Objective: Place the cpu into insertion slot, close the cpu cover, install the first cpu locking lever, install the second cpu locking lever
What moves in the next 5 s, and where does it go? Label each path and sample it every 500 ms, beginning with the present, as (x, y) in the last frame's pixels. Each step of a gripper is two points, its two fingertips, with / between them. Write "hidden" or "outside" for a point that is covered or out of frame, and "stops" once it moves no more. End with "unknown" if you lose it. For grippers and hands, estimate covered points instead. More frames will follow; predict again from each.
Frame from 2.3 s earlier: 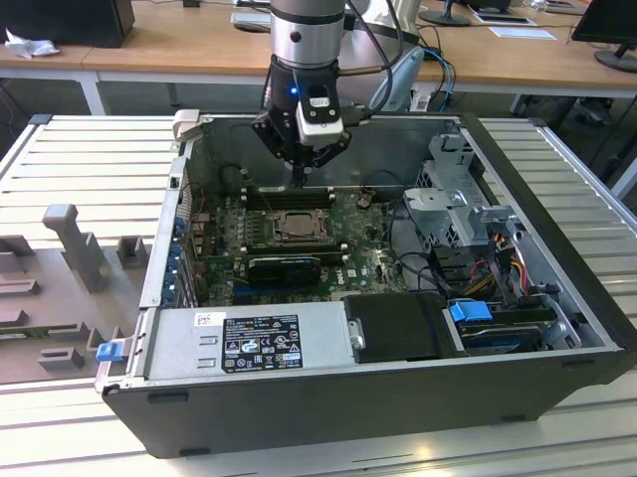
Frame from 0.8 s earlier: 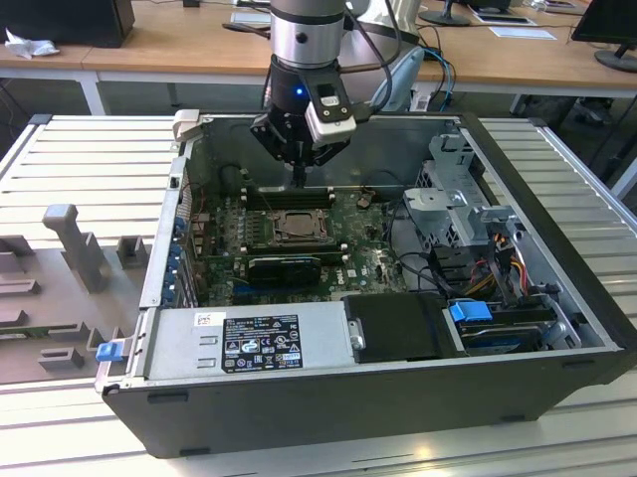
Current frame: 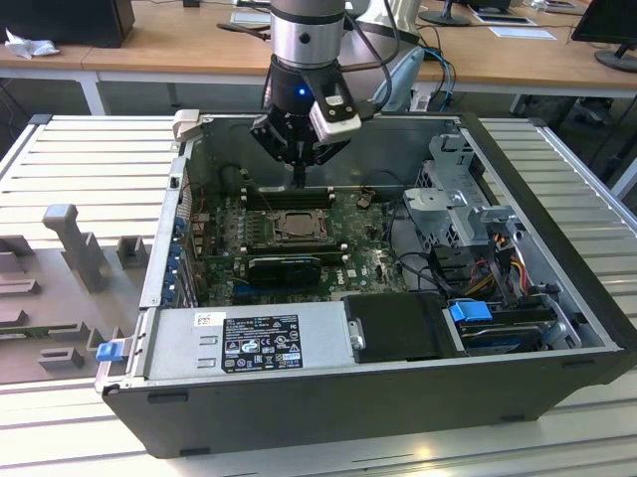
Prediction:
metal CPU locking lever: (262, 196) (262, 196) (262, 196) (262, 196) (262, 196) (262, 196) (262, 196) (270, 195) (278, 195) (282, 197) (287, 199)
gripper: (299, 186)/(299, 186) (299, 186)/(299, 186) (297, 187)/(297, 187) (282, 189)/(281, 189) (261, 192)/(261, 192) (247, 192)/(246, 192) (244, 186)/(244, 186) (258, 186)/(257, 186) (276, 187)/(276, 187) (281, 185)/(281, 185) (284, 190)/(284, 190)

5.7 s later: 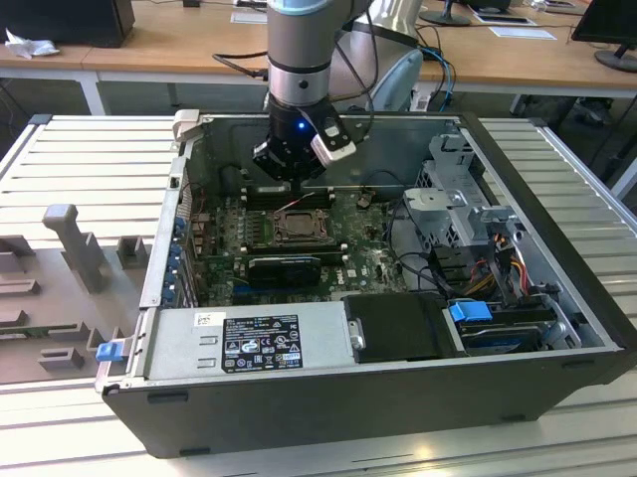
gripper: (294, 197)/(293, 197) (300, 200)/(300, 200) (303, 202)/(303, 202) (305, 203)/(304, 203) (306, 205)/(306, 205) (307, 206)/(306, 206) (307, 208)/(307, 208) (307, 210)/(307, 210) (308, 209)/(308, 209) (309, 199)/(308, 199) (309, 200)/(308, 200)

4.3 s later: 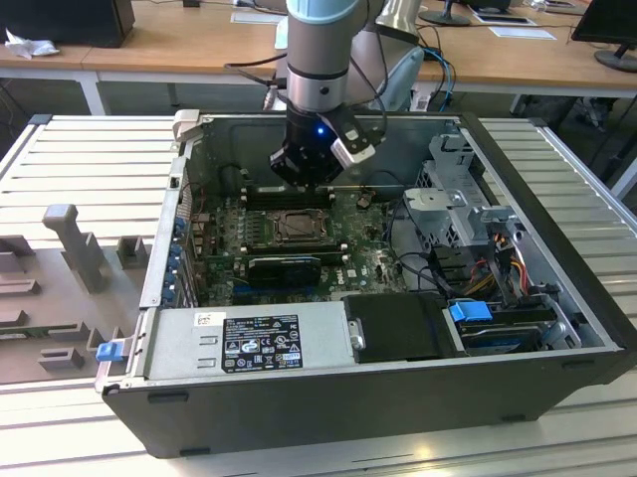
gripper: (308, 203)/(308, 203) (309, 199)/(308, 199) (309, 200)/(308, 200) (309, 200)/(308, 200) (309, 202)/(309, 202) (309, 201)/(309, 201) (310, 188)/(310, 188) (311, 189)/(310, 189) (311, 193)/(311, 193) stops

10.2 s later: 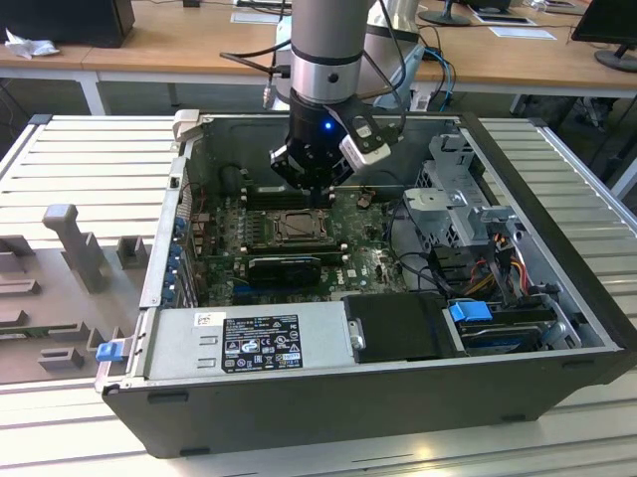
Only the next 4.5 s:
gripper: (314, 206)/(314, 206) (315, 211)/(314, 211) (315, 214)/(315, 214) (315, 215)/(314, 215) (312, 220)/(312, 220) (307, 224)/(307, 224) (305, 226)/(305, 226) (297, 230)/(297, 230) (292, 235)/(292, 235) (284, 240)/(284, 240)

